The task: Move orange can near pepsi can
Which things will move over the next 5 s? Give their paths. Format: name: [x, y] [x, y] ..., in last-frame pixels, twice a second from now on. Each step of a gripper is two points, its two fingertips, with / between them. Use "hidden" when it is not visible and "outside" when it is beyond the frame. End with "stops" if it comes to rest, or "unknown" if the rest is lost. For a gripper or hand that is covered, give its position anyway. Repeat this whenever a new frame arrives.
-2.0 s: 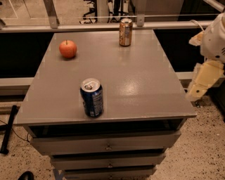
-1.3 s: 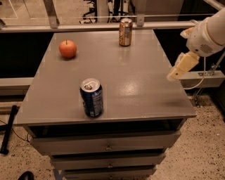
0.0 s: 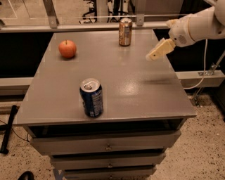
orange can: [126, 32] [126, 32] [126, 32] [126, 32] [126, 32] [126, 32] [124, 33] [125, 32] [124, 32] [123, 32] [121, 34]
robot gripper: [148, 58]/[167, 23] [137, 49]/[157, 20] [130, 44]/[150, 20] [123, 42]/[143, 22] [120, 41]/[135, 24] [118, 38]/[127, 26] [118, 34]/[122, 28] [119, 35]/[123, 28] [118, 35]/[122, 27] [117, 35]/[121, 26] [115, 38]/[119, 29]

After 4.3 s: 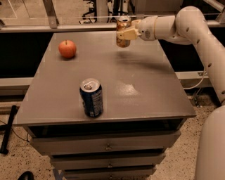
orange can: [123, 32] [122, 33] [120, 37] [118, 45] [115, 56] [116, 66] [117, 76] [118, 84] [115, 89] [113, 91] [112, 91]
robot gripper: [117, 35]/[121, 26] [116, 36]/[120, 28] [114, 41]/[117, 32] [111, 49]/[115, 38] [108, 60]/[112, 49] [108, 71]/[113, 59] [111, 81]/[115, 69] [112, 89]/[116, 76] [110, 95]/[113, 80] [108, 100]/[111, 80] [110, 106]/[109, 74]

